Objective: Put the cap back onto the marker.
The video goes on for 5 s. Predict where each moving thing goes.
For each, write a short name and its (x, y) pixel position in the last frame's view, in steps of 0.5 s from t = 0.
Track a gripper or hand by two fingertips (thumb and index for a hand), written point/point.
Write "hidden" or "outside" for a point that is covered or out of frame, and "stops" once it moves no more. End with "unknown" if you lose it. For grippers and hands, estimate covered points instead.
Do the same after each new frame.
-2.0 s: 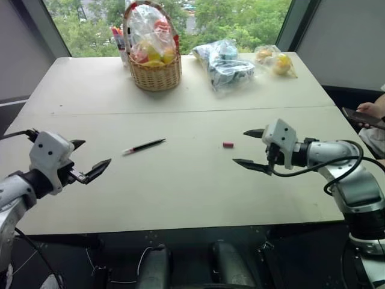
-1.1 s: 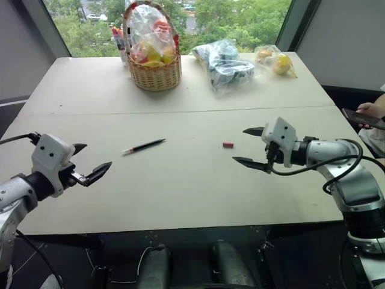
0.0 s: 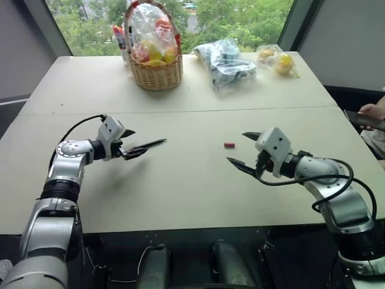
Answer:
black marker: (144, 146) (144, 146) (145, 146) (145, 146) (151, 160) (146, 167) (145, 165) (148, 163) (155, 156) (162, 148) (167, 144)
red marker cap: (228, 145) (228, 145) (228, 145) (228, 145) (228, 145) (228, 145) (227, 145) (222, 143) (214, 141) (206, 140) (201, 139)
left gripper: (135, 132)/(148, 148) (135, 135)/(147, 150) (140, 137)/(148, 149) (144, 144)/(147, 148) (150, 159)/(152, 163) (146, 166)/(148, 170) (145, 164)/(147, 168) (148, 162)/(150, 166) (156, 154)/(157, 158) (163, 146)/(164, 150) (168, 141)/(169, 145)
right gripper: (242, 134)/(226, 157) (243, 132)/(227, 155) (244, 130)/(227, 153) (244, 130)/(227, 153) (238, 136)/(227, 156) (233, 135)/(223, 153) (227, 140)/(222, 149) (223, 141)/(221, 146) (215, 139)/(213, 144) (206, 138)/(206, 143) (201, 137)/(201, 141)
human hand: (360, 110)/(361, 127) (359, 114)/(362, 128) (359, 114)/(362, 128) (357, 111)/(359, 126) (357, 110)/(359, 125) (356, 110)/(358, 125) (352, 112)/(360, 123) stops

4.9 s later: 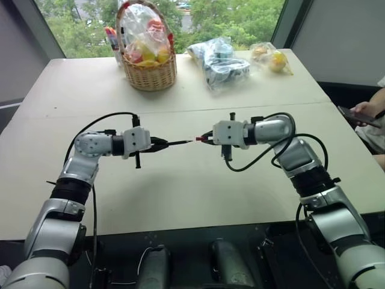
red marker cap: (201, 139) (200, 139) (200, 141) (201, 142) (202, 142) (204, 140) (202, 141) (200, 142) (195, 144) (192, 143) (189, 146)
right gripper: (201, 137)/(201, 141) (200, 137)/(200, 141) (201, 138)/(201, 143) (202, 139)/(202, 144) (203, 139)/(203, 144) (204, 137)/(204, 143) (203, 138)/(203, 144) (200, 140)/(200, 144) (195, 141)/(195, 146) (192, 141)/(192, 146) (190, 143)/(190, 148)

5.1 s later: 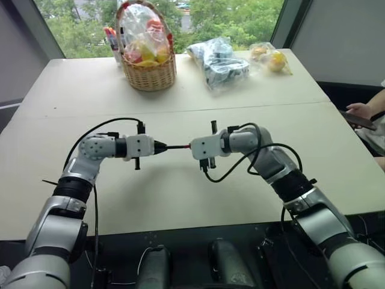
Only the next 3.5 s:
black marker: (166, 148) (165, 141) (163, 135) (164, 135) (164, 139) (157, 155) (129, 155) (117, 167)
red marker cap: (189, 146) (187, 140) (185, 134) (186, 133) (186, 136) (179, 150) (141, 139) (124, 148)
left gripper: (167, 145)/(167, 149) (165, 139)/(165, 144) (162, 133)/(163, 138) (164, 133)/(165, 138) (163, 136)/(164, 141) (155, 152)/(156, 156) (127, 154)/(131, 157) (116, 168)/(120, 169)
right gripper: (189, 144)/(190, 149) (187, 137)/(188, 142) (185, 131)/(186, 136) (187, 130)/(187, 135) (189, 129)/(190, 137) (196, 126)/(195, 143) (206, 129)/(202, 146) (208, 129)/(201, 146)

